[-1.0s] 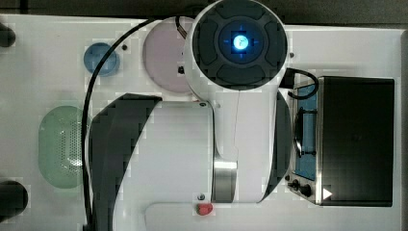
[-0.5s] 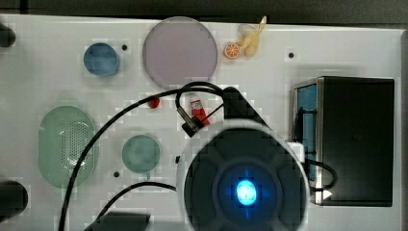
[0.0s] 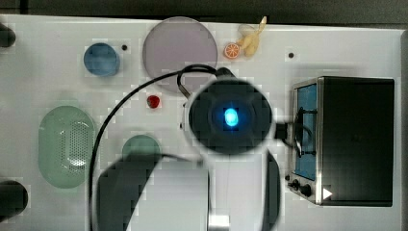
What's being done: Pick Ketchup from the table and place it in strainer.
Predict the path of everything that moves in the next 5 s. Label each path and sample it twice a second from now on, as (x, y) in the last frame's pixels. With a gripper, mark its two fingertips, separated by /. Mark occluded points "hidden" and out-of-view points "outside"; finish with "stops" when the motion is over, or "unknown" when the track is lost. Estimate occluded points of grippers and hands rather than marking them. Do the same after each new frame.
red ketchup bottle: hidden hidden (202, 122) (200, 122) (203, 123) (204, 125) (209, 124) (188, 128) (144, 133) (94, 137) (70, 144)
gripper: (229, 149)/(199, 116) (223, 140)/(191, 131) (222, 126)/(192, 128) (223, 127)/(195, 130) (218, 139)/(193, 142) (216, 139)/(197, 141) (224, 140)/(202, 143) (206, 142)/(179, 145) (151, 145)/(125, 149) (96, 147)/(70, 149) (69, 163)/(45, 161)

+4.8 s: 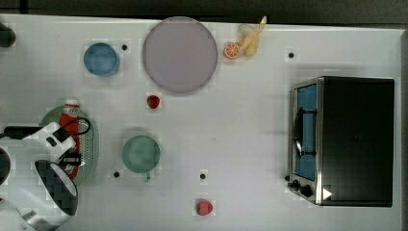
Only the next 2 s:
red ketchup bottle: (69, 143) (71, 146) (73, 148) (73, 152) (73, 155)
gripper: (73, 157)/(49, 157) (69, 166)/(45, 164) (77, 164)/(46, 161) (81, 149)/(47, 141) (92, 127)/(54, 104)

